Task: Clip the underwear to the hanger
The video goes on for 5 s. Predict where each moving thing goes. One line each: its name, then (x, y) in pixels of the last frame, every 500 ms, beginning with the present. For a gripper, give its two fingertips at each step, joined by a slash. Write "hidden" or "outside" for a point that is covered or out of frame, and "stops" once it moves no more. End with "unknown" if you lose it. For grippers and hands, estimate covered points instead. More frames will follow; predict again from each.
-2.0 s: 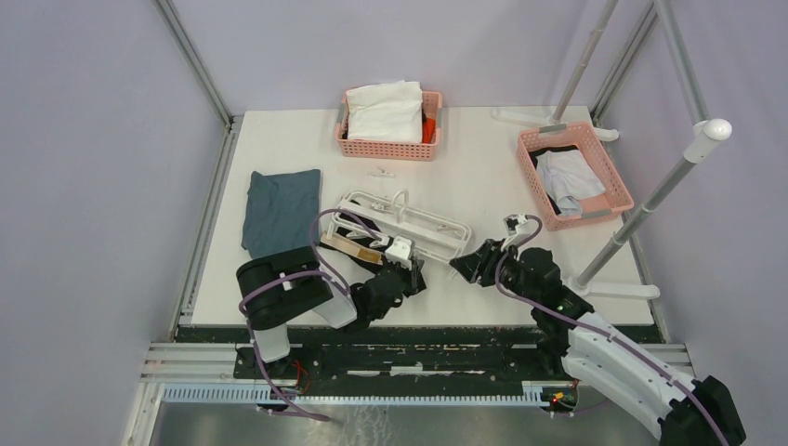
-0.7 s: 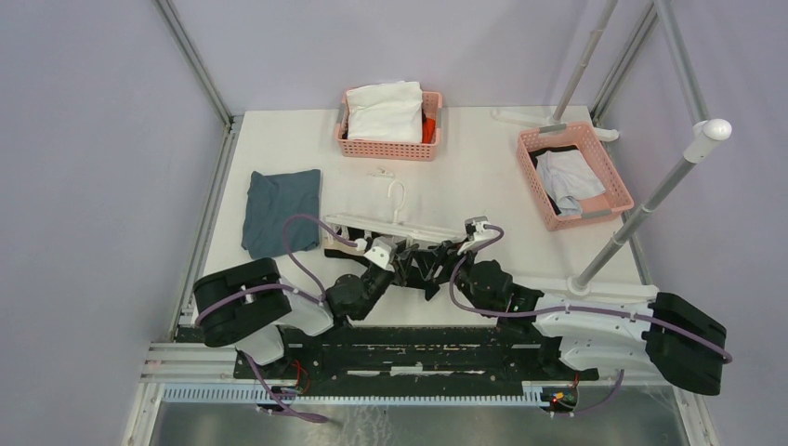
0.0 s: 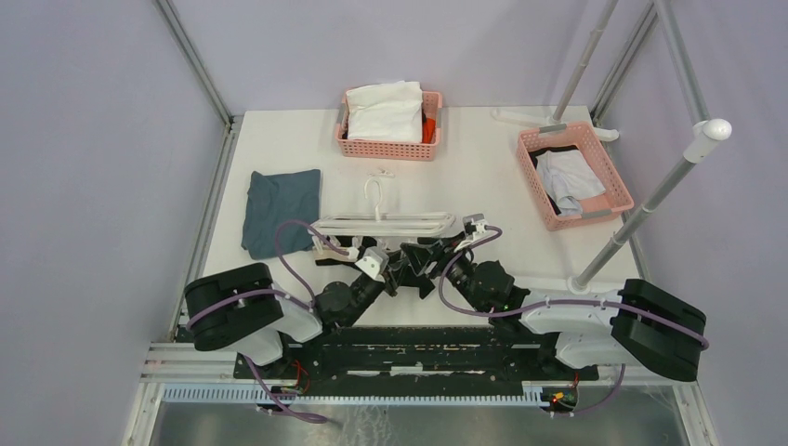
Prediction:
black underwear with tan waistband: (374, 262) (367, 258) (366, 257) (361, 259) (357, 262) (356, 260) (361, 262) (364, 263) (366, 264) (368, 263) (376, 261)
robot's left gripper: (409, 251)/(413, 254) (407, 253)/(412, 256) (407, 253)/(412, 256) (399, 248)/(417, 263) (380, 253)/(392, 261) (391, 256)/(404, 267) (413, 248)/(419, 269) (393, 263)/(393, 285) (390, 263)/(389, 284) (388, 271)/(388, 280) (407, 273)/(407, 273)
robot's right gripper: (403, 242)/(418, 236) (397, 251)/(412, 245) (398, 247)/(409, 245) (406, 243)/(411, 243) (416, 240)/(420, 240) (431, 220)/(435, 219) (431, 226)/(435, 225) (427, 243)/(430, 242) (426, 243)/(429, 243) (426, 243)/(430, 242) (432, 239)/(436, 238)

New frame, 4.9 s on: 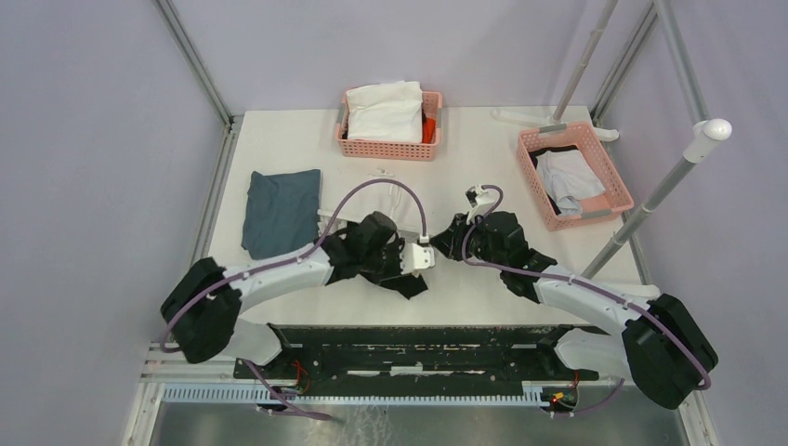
white clip hanger: (382, 224) (384, 229) (384, 229) (384, 229) (384, 229) (384, 229) (383, 236) (381, 244) stops
black underwear with tan waistband: (376, 260) (381, 266) (385, 270) stops
robot's left gripper: (402, 271)/(402, 271) (416, 283)/(417, 286) (421, 281)/(427, 305) (408, 275)/(409, 294) (411, 275)/(410, 288) (407, 287)/(407, 287) (416, 289)/(416, 289) (420, 278)/(420, 278) stops
robot's right gripper: (432, 239)/(436, 238) (434, 240)/(438, 240) (434, 241)/(438, 240) (434, 241)/(438, 240) (434, 241)/(438, 240) (435, 242)/(438, 241) (437, 239)/(440, 238) (429, 256)/(432, 254) stops

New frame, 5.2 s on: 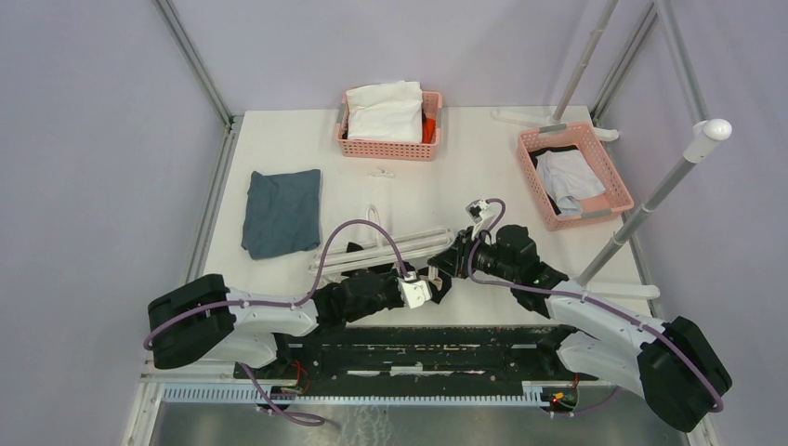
robot's left gripper: (419, 276)/(419, 276) (418, 273)/(418, 273) (419, 277)/(419, 277) (419, 287)/(420, 297) (420, 297)/(419, 317) (429, 289)/(429, 309) (429, 288)/(428, 305) (430, 290)/(429, 305) (424, 294)/(424, 294) (419, 269)/(419, 269) (424, 288)/(428, 304)

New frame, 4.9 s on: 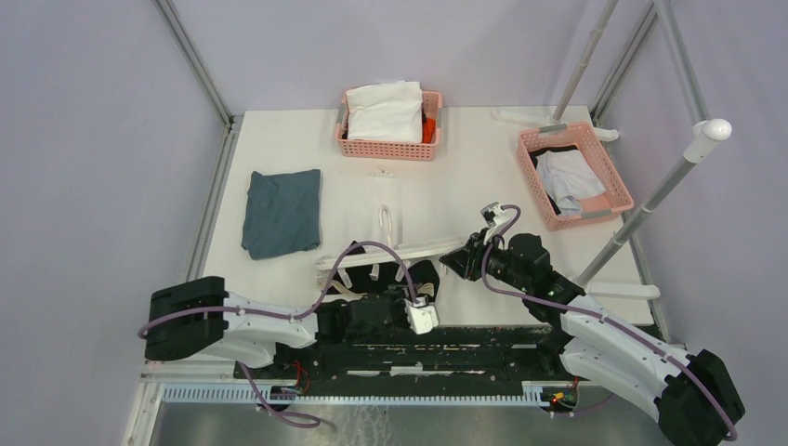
robot's left gripper: (423, 285)/(427, 301) (418, 301)/(421, 318) (411, 279)/(418, 298) (420, 291)/(424, 310) (419, 299)/(421, 317) (426, 304)/(426, 321) (431, 301)/(431, 316) (428, 315)/(428, 317) (424, 268)/(424, 268) (431, 279)/(431, 279) (428, 315)/(429, 323)

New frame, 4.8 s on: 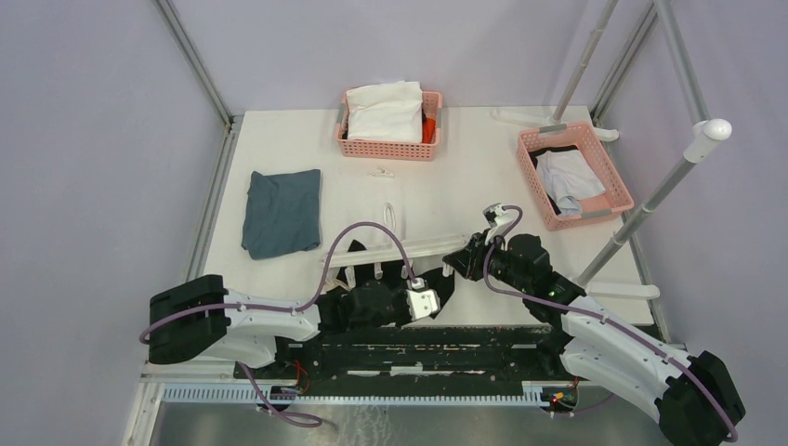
robot's left gripper: (432, 298)/(433, 304) (427, 314)/(428, 325) (428, 293)/(433, 315) (429, 283)/(433, 305) (432, 291)/(435, 309) (426, 295)/(428, 312) (423, 302)/(423, 302) (425, 291)/(425, 291) (426, 287)/(426, 287) stops

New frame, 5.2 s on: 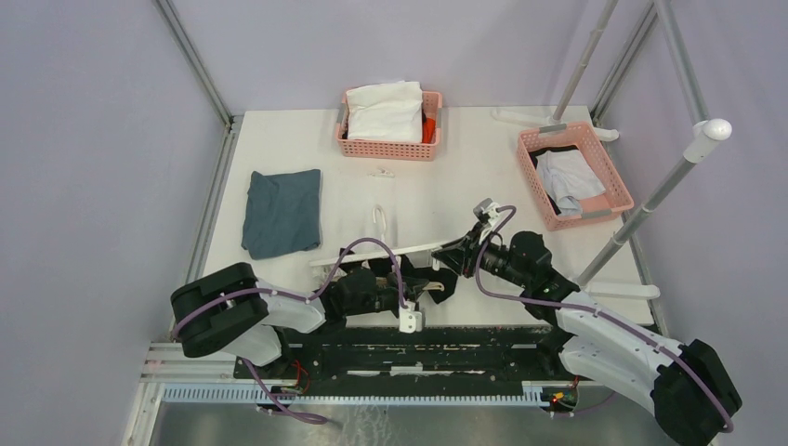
robot's right gripper: (433, 252)/(436, 249) (429, 265)/(431, 261) (428, 266)/(430, 262) (427, 269)/(429, 265) stops

